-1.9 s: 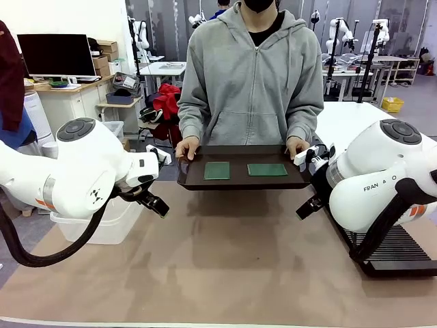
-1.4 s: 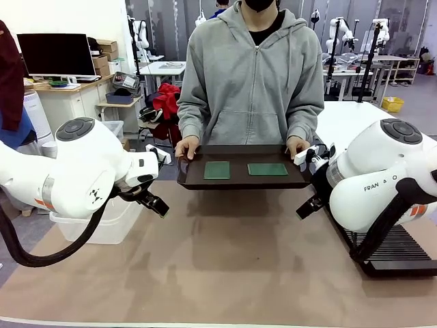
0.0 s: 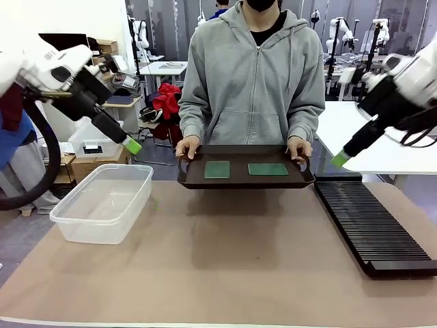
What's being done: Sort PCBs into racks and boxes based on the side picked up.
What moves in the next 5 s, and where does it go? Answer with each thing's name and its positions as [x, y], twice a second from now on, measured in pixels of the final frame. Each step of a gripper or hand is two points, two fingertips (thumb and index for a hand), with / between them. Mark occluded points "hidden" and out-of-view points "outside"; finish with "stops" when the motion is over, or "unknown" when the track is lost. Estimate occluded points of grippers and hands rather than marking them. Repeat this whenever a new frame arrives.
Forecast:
large green circuit board: [268, 169] [267, 169] [267, 168] [266, 168] [267, 168] [267, 168] [267, 168] [267, 168] [267, 168] [268, 165] [277, 146]
hand on the right: [294, 159]/[302, 157] [294, 159]/[302, 157] [293, 158]/[302, 157] [293, 158]/[302, 157] [293, 158]/[302, 157] [293, 158]/[302, 157] [293, 158]/[302, 157] [293, 158]/[302, 157] [293, 157]/[302, 156] [284, 156]/[290, 160] [276, 141]/[276, 151]
robot's left gripper: [136, 149]/[129, 138] [116, 132]/[110, 117] [118, 134]/[112, 118] [102, 120]/[99, 103] [91, 111]/[88, 94] [79, 100]/[71, 82] [70, 96]/[62, 80] stops
robot's right gripper: [351, 151]/[338, 162] [386, 125]/[380, 139] [384, 128]/[377, 142] [418, 111]/[415, 122] outside outside outside stops

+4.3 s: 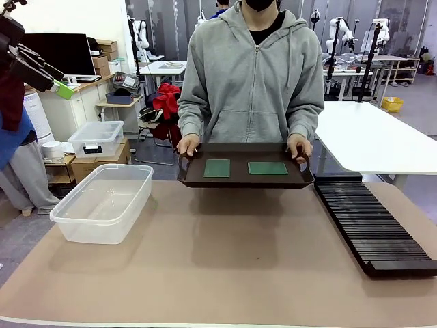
dark brown tray: [245, 165] [251, 160] [237, 161] [224, 162] [219, 161] [224, 161] [231, 162] [234, 162] [236, 162] stops
large green circuit board: [268, 168] [270, 160] [287, 126] [296, 112] [293, 122] [299, 124] [305, 124] [308, 124] [310, 125] stops
small green circuit board: [217, 168] [223, 161] [209, 163] [197, 164] [192, 165] [197, 165] [203, 165] [207, 165] stops
hand on the left: [190, 156]/[182, 153] [193, 151]/[185, 150] [183, 151]/[175, 149] [171, 152]/[163, 150] [166, 153]/[157, 151] [171, 153]/[163, 151] [178, 153]/[169, 151] [181, 153]/[172, 150] stops
hand on the right: [294, 157]/[302, 156] [268, 153]/[272, 165] [288, 122]/[282, 130] [297, 108]/[287, 113] [292, 117]/[285, 121] [296, 119]/[289, 123] [301, 119]/[293, 123] [304, 120]/[296, 124] [306, 120]/[298, 124] [307, 121]/[299, 125] [308, 123]/[300, 127]
robot's right gripper: outside outside outside outside outside outside outside outside outside [434, 83]/[432, 76] [407, 104]/[406, 79]

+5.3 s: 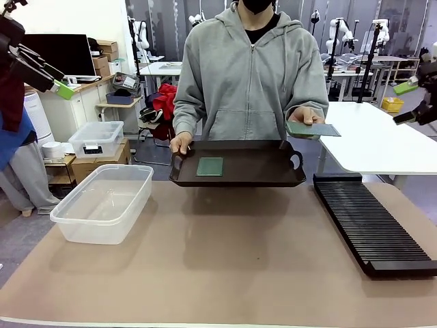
robot's right gripper: [392, 123]/[392, 95] [396, 121]/[395, 94] [374, 124]/[381, 90] [355, 133]/[361, 99] [341, 142]/[346, 110] [327, 140]/[334, 108] [321, 130]/[323, 121] [323, 127]/[323, 123] stops

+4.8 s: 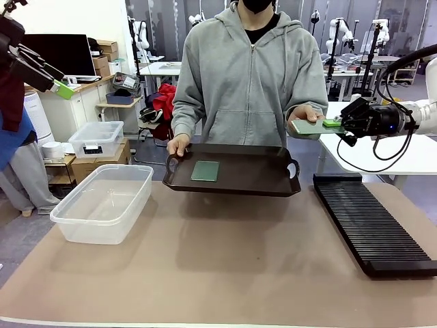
dark brown tray: [232, 169] [231, 170] [231, 169] [229, 169] [226, 168] [222, 167] [225, 165] [231, 162] [234, 161] [239, 161] [239, 162]
large green circuit board: [318, 126] [318, 127] [318, 127] [318, 127] [318, 127] [318, 127] [320, 125] [336, 121] [369, 128] [380, 130] [383, 141]
small green circuit board: [205, 171] [205, 171] [203, 171] [202, 171] [199, 170] [195, 170] [197, 167] [203, 163] [207, 161] [211, 163] [212, 163]
hand on the left: [180, 156]/[172, 153] [179, 156]/[171, 153] [179, 155]/[171, 153] [178, 155]/[170, 153] [174, 155]/[165, 153] [169, 156]/[161, 154] [171, 154]/[163, 152] [178, 151]/[169, 149] [181, 149]/[173, 147] [185, 151]/[177, 149] [186, 151]/[178, 149]
hand on the right: [312, 122]/[302, 127] [312, 122]/[302, 128] [312, 122]/[302, 128] [312, 121]/[303, 128] [311, 121]/[303, 130] [310, 120]/[303, 131] [291, 139]/[293, 147] [281, 154]/[290, 157] [284, 156]/[293, 157] [287, 158]/[296, 158] [288, 160]/[296, 158]
robot's right gripper: [325, 126]/[325, 125] [325, 126]/[325, 125] [325, 126]/[325, 125] [325, 126]/[325, 125] [325, 126]/[325, 125] [325, 126]/[325, 125] [325, 125]/[325, 125] [340, 118]/[340, 118] [378, 125]/[379, 125] [391, 127]/[392, 127] [390, 137]/[390, 137]

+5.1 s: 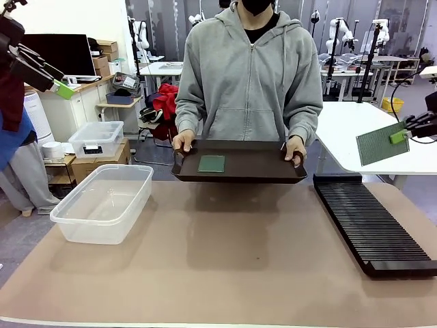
large green circuit board: [383, 143] [393, 155] [388, 160] [382, 165] [372, 171] [368, 175] [366, 175] [366, 176] [366, 178] [364, 181] [360, 187]
robot's right gripper: [391, 142]/[392, 142] [400, 153]/[401, 153] [401, 160]/[402, 160] [388, 162]/[389, 162] [375, 170]/[376, 170] [373, 174]/[373, 174] [372, 173]/[372, 174] [372, 174]/[372, 174] [372, 175]/[372, 175] [370, 178]/[371, 178] [364, 185]/[365, 186]

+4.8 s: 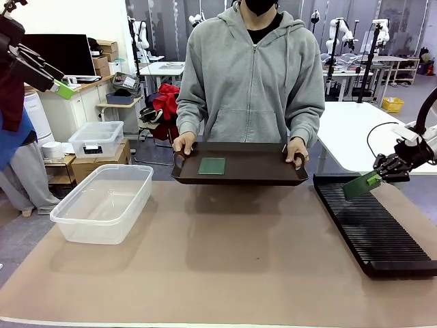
large green circuit board: [362, 185] [356, 191] [356, 192] [356, 193] [356, 194] [357, 196] [357, 199] stops
robot's right gripper: [367, 183]/[367, 183] [362, 188]/[362, 188] [360, 189]/[361, 190] [361, 191]/[361, 191] [362, 193]/[363, 193] [359, 193]/[365, 199] [357, 191]/[370, 203] [360, 181]/[374, 196] [364, 174]/[380, 190] stops

